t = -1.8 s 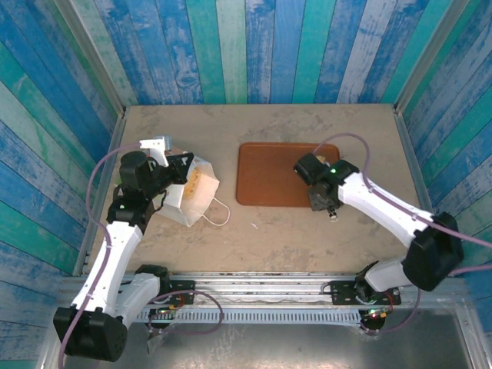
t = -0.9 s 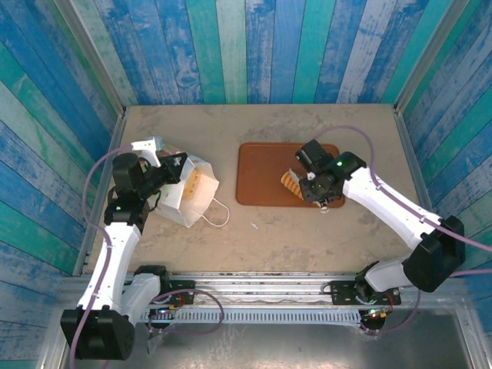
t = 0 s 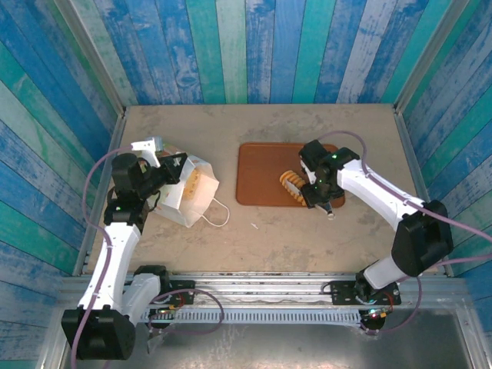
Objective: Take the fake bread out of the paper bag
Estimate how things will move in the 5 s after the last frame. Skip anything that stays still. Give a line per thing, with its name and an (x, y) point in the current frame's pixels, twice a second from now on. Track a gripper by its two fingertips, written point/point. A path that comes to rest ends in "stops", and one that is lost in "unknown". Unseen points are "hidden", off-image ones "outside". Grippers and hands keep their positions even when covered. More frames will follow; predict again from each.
ridged bread loaf: (297, 188) (299, 187) (315, 178) (326, 170) (328, 167) stops
white-tipped tongs: (309, 198) (309, 194) (323, 184) (331, 176) (331, 172) (330, 169) (329, 167) (293, 183) (256, 210) (233, 216) (213, 215)
robot's left gripper: (186, 155)/(186, 155) (186, 156)/(186, 156) (186, 156)/(186, 156) (186, 156)/(186, 156) (185, 156)/(185, 156) (184, 155)/(184, 155) (180, 156)/(180, 156) (174, 155)/(175, 155) (174, 155)/(174, 155) (177, 156)/(177, 156) (184, 158)/(184, 158)
robot's right gripper: (309, 203)/(326, 197) (308, 203)/(325, 197) (320, 192)/(332, 191) (323, 181)/(335, 184) (323, 176)/(336, 179) (323, 175)/(337, 178) (324, 166)/(338, 170) (290, 184)/(301, 184) (253, 220)/(262, 216) (226, 228)/(235, 223) (211, 221)/(221, 220)

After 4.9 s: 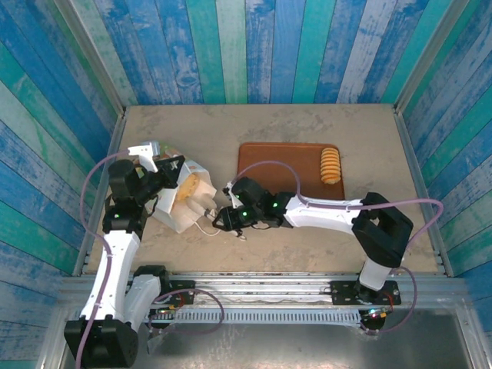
golden bread roll: (187, 188) (188, 186) (193, 182) (200, 180) (197, 187) (188, 201) (189, 199) (189, 197) (198, 187) (196, 192) (191, 198)
white-tipped tongs: (216, 217) (202, 209) (208, 207) (216, 206) (214, 209) (208, 218) (206, 216) (205, 215) (216, 208) (213, 210) (209, 214)
robot's right gripper: (214, 225)/(224, 223) (200, 216)/(211, 216) (206, 216)/(213, 215) (218, 212)/(226, 208) (217, 219)/(226, 212) (204, 230)/(214, 222) (195, 229)/(206, 223) (200, 224)/(208, 223) (216, 212)/(225, 208) (214, 223)/(225, 216) (205, 226)/(218, 218)

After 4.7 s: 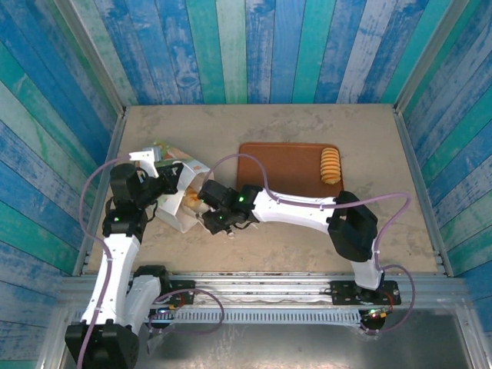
golden bread roll: (192, 199) (191, 198) (191, 198) (191, 198) (191, 197) (190, 200) (190, 201) (192, 196) (221, 188) (267, 180) (313, 172)
white-tipped tongs: (208, 214) (210, 214) (207, 212) (211, 213) (214, 214) (210, 214) (211, 215) (216, 213) (242, 207) (281, 201) (321, 194)
robot's left gripper: (182, 165)/(182, 165) (182, 165)/(182, 165) (182, 165)/(182, 165) (182, 165)/(182, 165) (191, 166)/(191, 166) (191, 165)/(191, 165) (190, 165)/(190, 165) (190, 165)/(190, 165) (189, 164)/(189, 164) (190, 164)/(190, 164) (193, 163)/(193, 163)
robot's right gripper: (207, 226)/(218, 219) (208, 224)/(222, 217) (205, 223)/(216, 217) (209, 223)/(217, 219) (214, 222)/(221, 219) (210, 228)/(223, 220) (210, 227)/(221, 220) (214, 226)/(221, 220) (236, 223)/(243, 218) (288, 206)/(296, 204) (315, 202)/(325, 203)

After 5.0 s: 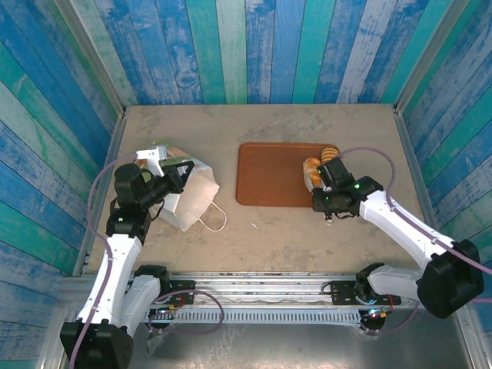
white-tipped tongs: (321, 194) (316, 185) (314, 178) (315, 174) (316, 174) (317, 174) (323, 174) (304, 189) (277, 208) (241, 223) (228, 228)
robot's right gripper: (315, 202)/(325, 203) (310, 192)/(321, 193) (308, 186)/(323, 187) (308, 180)/(322, 180) (311, 181)/(322, 181) (310, 181)/(324, 181) (318, 175)/(332, 176) (302, 189)/(311, 188) (274, 214)/(282, 211) (238, 232)/(246, 226) (225, 236)/(234, 228)

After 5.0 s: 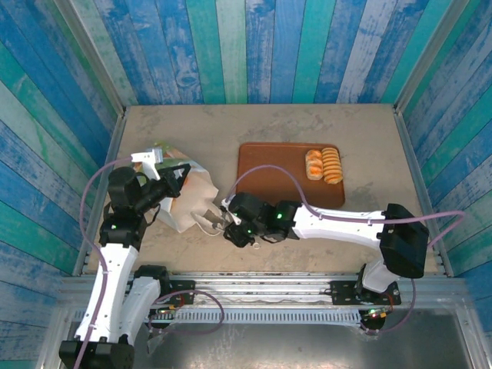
white-tipped tongs: (228, 228) (220, 224) (213, 221) (204, 216) (196, 211) (195, 211) (194, 211) (193, 210) (193, 204) stops
robot's right gripper: (225, 236)/(234, 228) (221, 231)/(230, 222) (214, 226)/(225, 216) (211, 224)/(222, 213) (206, 221)/(216, 210) (208, 222)/(217, 211) (201, 219)/(209, 208) (204, 219)/(209, 212) (204, 216)/(213, 206) (201, 216)/(208, 208) (205, 217)/(209, 212)

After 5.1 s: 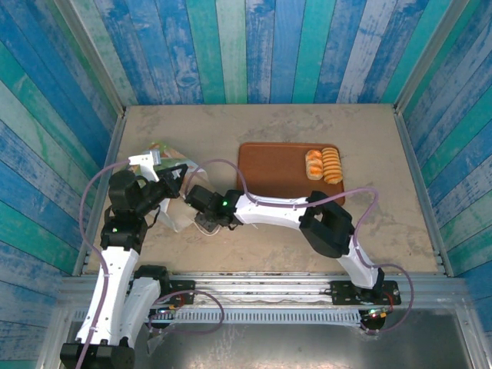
paper bag: (171, 186) (171, 186) (163, 186) (158, 189) (158, 190) (158, 191) (159, 191) (160, 190) (162, 190) (164, 191) (169, 195)
white-tipped tongs: (194, 204) (193, 194) (194, 200) (195, 203) (196, 203) (193, 202) (188, 201) (184, 200) (183, 196) (186, 198) (201, 210)
robot's left gripper: (187, 166)/(187, 166) (187, 166)/(187, 166) (186, 166)/(187, 166) (186, 167)/(186, 167) (186, 168)/(186, 168) (185, 169)/(185, 169) (185, 173)/(185, 173) (184, 175)/(184, 175) (184, 176)/(184, 176) (181, 177)/(181, 177) (180, 173)/(180, 173)
robot's right gripper: (204, 217)/(209, 211) (201, 207)/(210, 199) (196, 209)/(205, 201) (197, 213)/(202, 208) (202, 212)/(206, 208) (195, 211)/(202, 208) (188, 212)/(196, 210) (188, 209)/(198, 209) (180, 203)/(189, 204) (189, 206)/(193, 207) (200, 217)/(205, 218)

